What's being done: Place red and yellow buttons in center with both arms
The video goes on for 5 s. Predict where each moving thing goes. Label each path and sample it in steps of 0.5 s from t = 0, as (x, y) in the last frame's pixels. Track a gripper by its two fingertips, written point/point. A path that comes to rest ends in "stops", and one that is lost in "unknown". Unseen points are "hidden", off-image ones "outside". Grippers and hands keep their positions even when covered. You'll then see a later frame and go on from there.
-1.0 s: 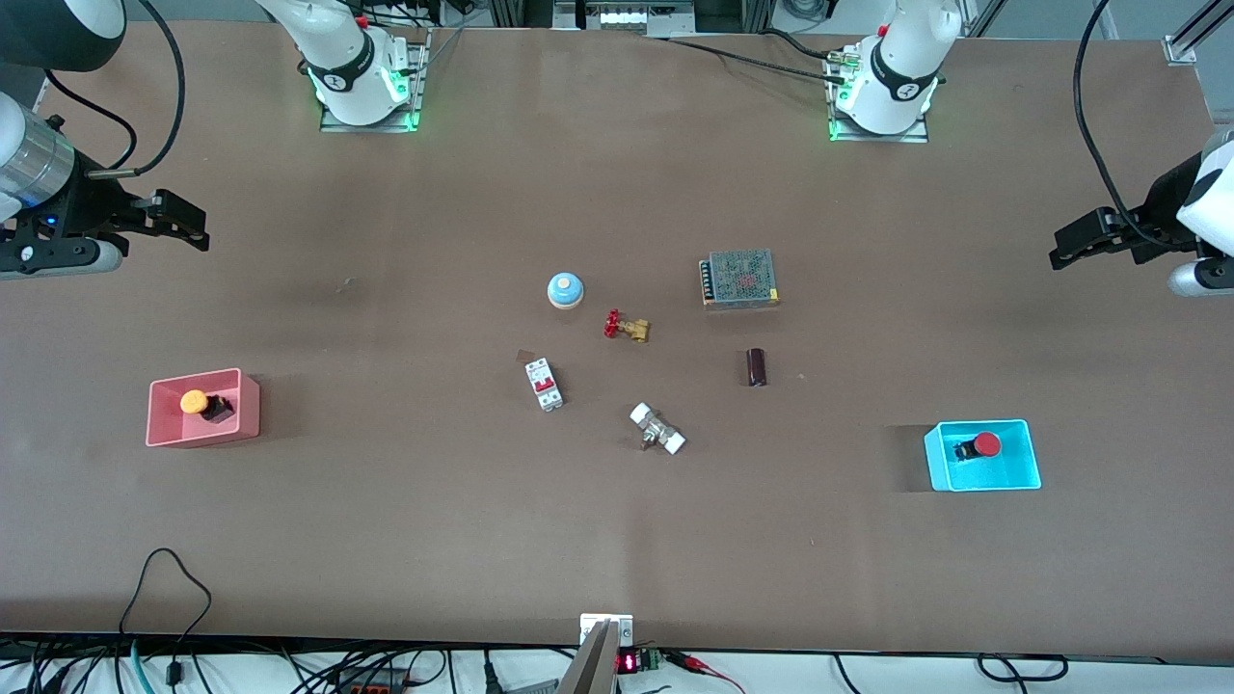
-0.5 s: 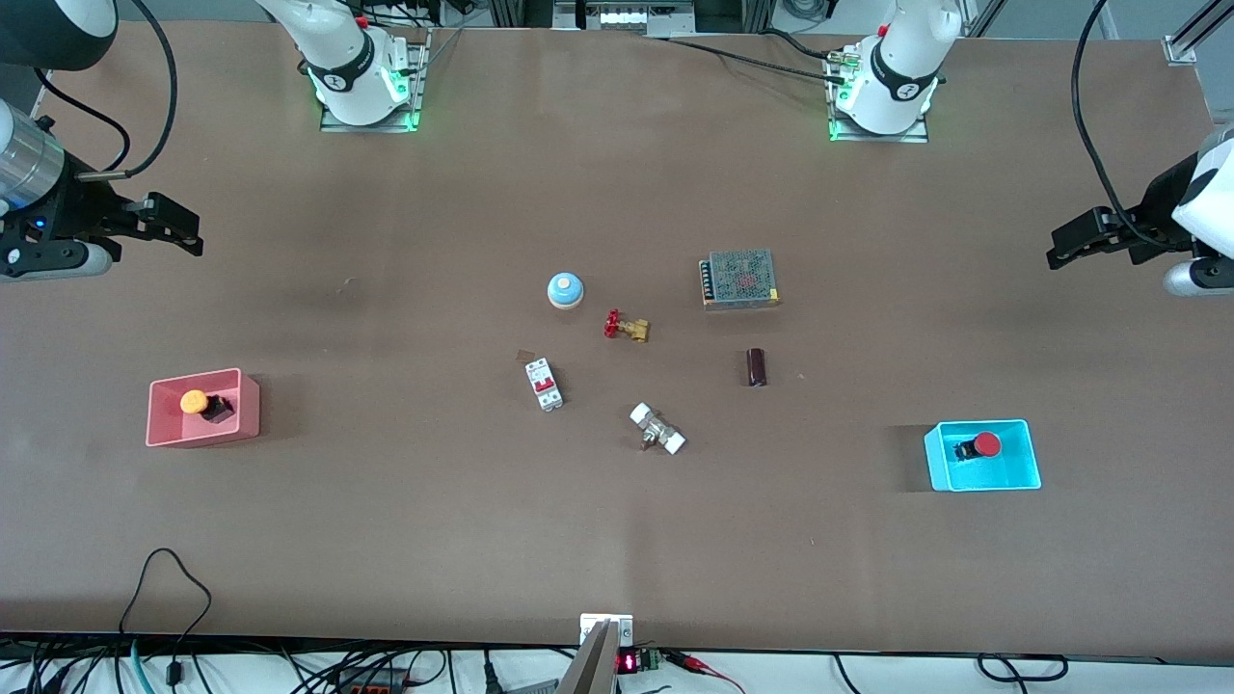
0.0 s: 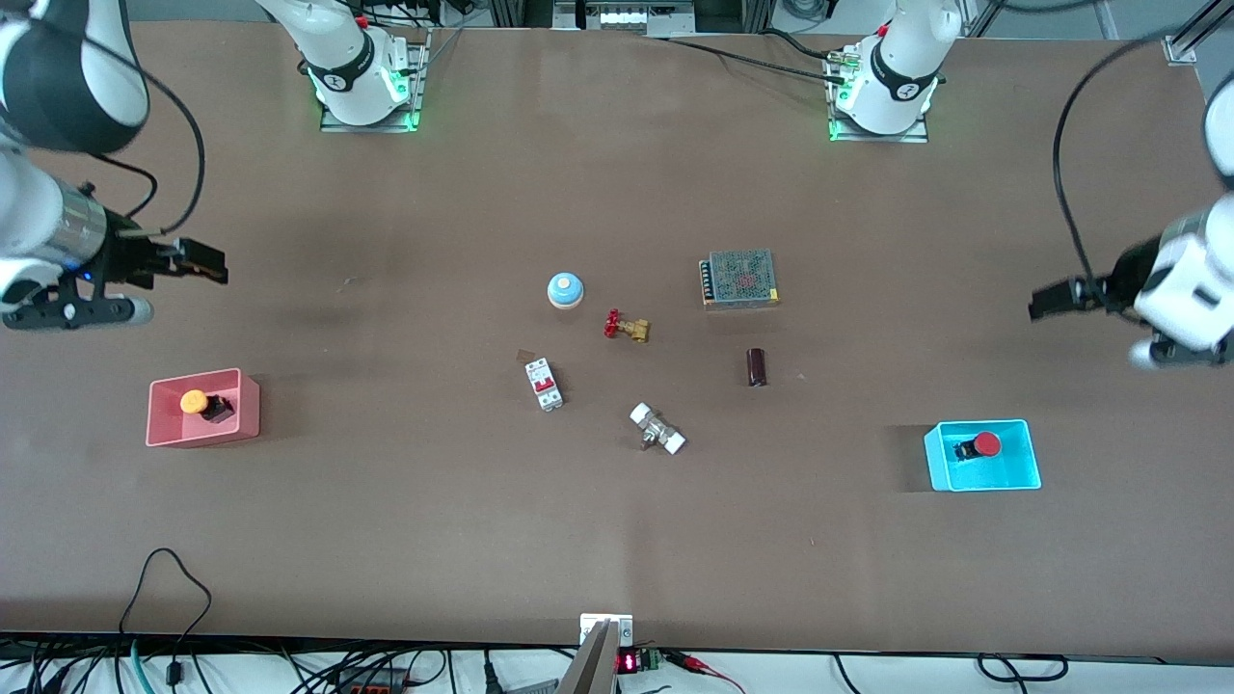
yellow push button: (204, 405) (204, 405) (204, 405) (204, 405) (204, 405) (204, 405) (204, 405) (204, 405) (204, 405) (198, 409) (172, 380)
red push button: (979, 445) (979, 445) (979, 445) (979, 445) (979, 445) (979, 445) (979, 445) (979, 445) (986, 452) (1015, 456) (966, 422)
robot's left gripper: (1032, 316)/(1101, 310) (1024, 390)/(1085, 381) (990, 417)/(1047, 414) (975, 442)/(1031, 439) (963, 447)/(1017, 445) (954, 443)/(1006, 443) (949, 440)/(996, 441) (957, 441)/(986, 441) (964, 449)/(987, 449) (996, 463)/(1021, 463) (959, 420)/(985, 422)
robot's right gripper: (153, 285)/(221, 280) (151, 355)/(216, 347) (141, 404)/(203, 390) (138, 422)/(200, 408) (148, 417)/(207, 404) (156, 413)/(214, 399) (165, 412)/(220, 399) (177, 412)/(217, 403) (187, 412)/(212, 406) (186, 414)/(210, 408) (141, 396)/(169, 388)

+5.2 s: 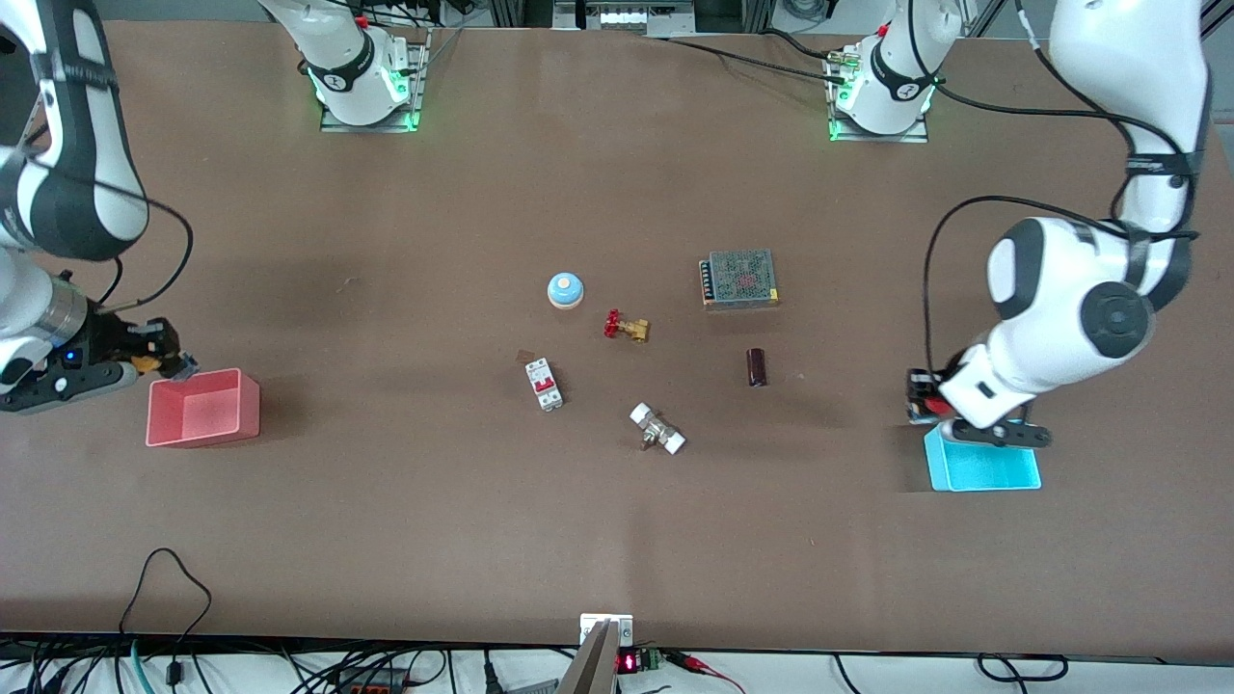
yellow push button: (160, 362) (275, 345) (321, 353) (368, 361) (395, 366) stops
red push button: (931, 403) (862, 374) (857, 374) stops
robot's left gripper: (913, 399)/(938, 401) (847, 369)/(869, 370) (829, 366)/(850, 367) (823, 366)/(855, 369) (837, 379)/(889, 381) (956, 393)/(1015, 390) (1043, 372)/(1109, 368) (1030, 333)/(1101, 333) (1031, 322)/(1103, 322) (1046, 319)/(1120, 318) (1071, 284)/(1148, 282)
robot's right gripper: (142, 370)/(171, 362) (252, 347)/(280, 343) (325, 371)/(349, 368) (371, 372)/(394, 369) (375, 374)/(398, 371) (376, 374)/(398, 371) (371, 375)/(407, 370) (360, 386)/(407, 381) (240, 322)/(309, 315) (98, 254)/(174, 256) (114, 261)/(188, 262)

